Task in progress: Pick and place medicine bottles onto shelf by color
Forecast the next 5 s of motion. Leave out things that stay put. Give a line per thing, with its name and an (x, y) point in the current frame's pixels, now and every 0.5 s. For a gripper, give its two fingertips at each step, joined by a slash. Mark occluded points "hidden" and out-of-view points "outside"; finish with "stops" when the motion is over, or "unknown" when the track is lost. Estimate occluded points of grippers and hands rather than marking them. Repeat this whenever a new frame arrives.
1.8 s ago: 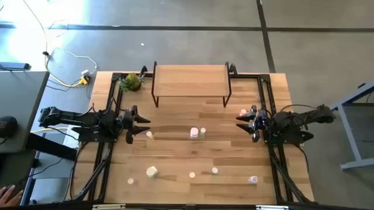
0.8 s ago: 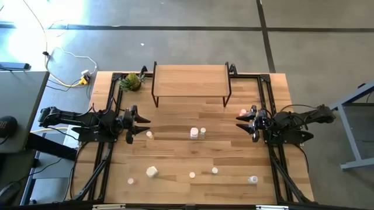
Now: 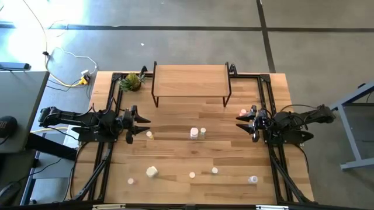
small yellow bottle with white cap: (150, 135) (150, 135) (150, 135) (150, 135) (150, 135) (150, 135) (150, 135) hidden hidden (169, 113) (167, 90)
robot's left gripper: (151, 123)/(150, 128) (151, 122)/(151, 127) (151, 116)/(151, 119) (146, 106)/(146, 110) (146, 119)/(147, 125) (147, 128)/(148, 135) (149, 130)/(150, 137) (149, 131)/(150, 136) (151, 132)/(152, 136) (163, 123)/(164, 126) (168, 87)/(170, 90)

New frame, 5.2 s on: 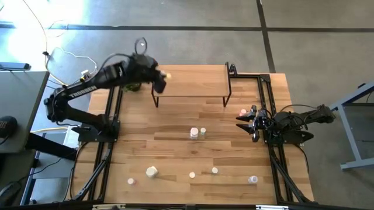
robot's left gripper: (163, 72)/(165, 74) (155, 60)/(158, 61) (160, 69)/(163, 71) (160, 71)/(163, 73) (160, 71)/(164, 74) (159, 68)/(163, 72) (162, 70)/(166, 74) (176, 89)/(179, 93) (180, 107)/(181, 112) (179, 115)/(181, 120) (179, 118)/(181, 123)
robot's right gripper: (236, 124)/(236, 119) (236, 124)/(236, 119) (236, 124)/(236, 119) (237, 123)/(237, 118) (238, 121)/(237, 117) (245, 112)/(242, 110) (255, 101)/(252, 98) (251, 101)/(250, 96) (238, 118)/(237, 109) (231, 152)/(228, 143) (221, 168)/(219, 158)

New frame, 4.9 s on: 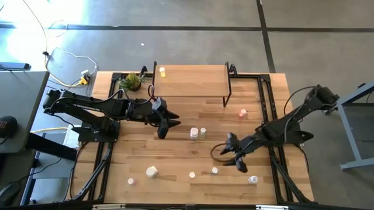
small green bottle with white cap: (214, 171) (214, 171) (214, 171) (214, 170) (211, 161) (208, 142) (214, 113) (221, 84) (222, 80) (220, 83) (219, 86)
robot's left gripper: (180, 118)/(181, 123) (176, 118)/(178, 123) (172, 124)/(174, 130) (172, 124)/(174, 130) (170, 124)/(172, 130) (170, 123)/(172, 129) (169, 124)/(172, 130) (169, 126)/(171, 131) (167, 129)/(169, 135) (167, 131)/(169, 137) (167, 132)/(169, 138)
robot's right gripper: (223, 166)/(221, 156) (218, 175)/(216, 165) (216, 176)/(213, 166) (214, 175)/(213, 167) (213, 172)/(213, 169) (207, 141)/(207, 137) (214, 99)/(215, 96) (221, 78)/(222, 75) (216, 87)/(218, 84) stops

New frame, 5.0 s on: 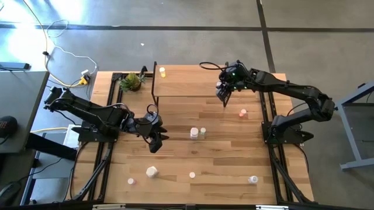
robot's left gripper: (167, 132)/(169, 138) (167, 135)/(168, 140) (161, 143)/(163, 148) (153, 157)/(156, 163) (147, 167)/(150, 172) (145, 161)/(147, 166) (151, 161)/(153, 167) (152, 161)/(155, 166) (152, 161)/(154, 166) (150, 168)/(153, 178) (151, 167)/(155, 177)
robot's right gripper: (216, 87)/(219, 83) (216, 84)/(220, 80) (220, 80)/(224, 76) (224, 81)/(228, 77) (225, 83)/(228, 79) (226, 85)/(230, 81) stops

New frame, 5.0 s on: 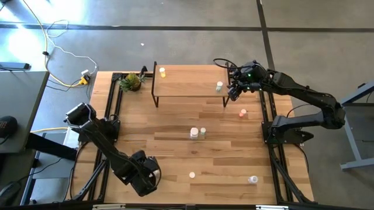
large white medicine bottle: (154, 173) hidden hidden (159, 159) (167, 135) (167, 108) (165, 89) (163, 85) stops
robot's left gripper: (151, 167)/(155, 177) (153, 168)/(155, 174) (153, 167)/(155, 173) (159, 156)/(161, 162) (166, 130)/(168, 136) (167, 103)/(169, 109) (164, 80)/(164, 87) (163, 83)/(162, 90) (164, 83)/(163, 89) (164, 82)/(163, 90) (167, 79)/(165, 87)

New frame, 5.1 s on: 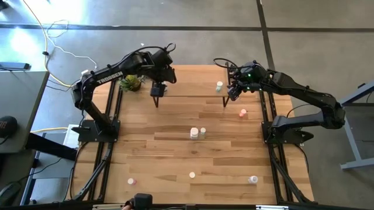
robot's left gripper: (167, 77)/(166, 86) (168, 72)/(168, 81) (170, 88)/(172, 97) (171, 107)/(174, 116) (174, 119)/(178, 128) (175, 126)/(177, 136) (174, 133)/(175, 143) (173, 135)/(174, 145) (173, 135)/(174, 145) (173, 135)/(173, 145) (171, 127)/(172, 137)
robot's right gripper: (227, 86)/(231, 83) (222, 94)/(225, 90) (217, 109)/(218, 104) (223, 126)/(224, 119) (237, 146)/(240, 140) (245, 162)/(249, 157) (252, 175)/(259, 170) (252, 181)/(259, 176) (253, 182)/(259, 178) (250, 185)/(254, 182) (223, 168)/(226, 165)

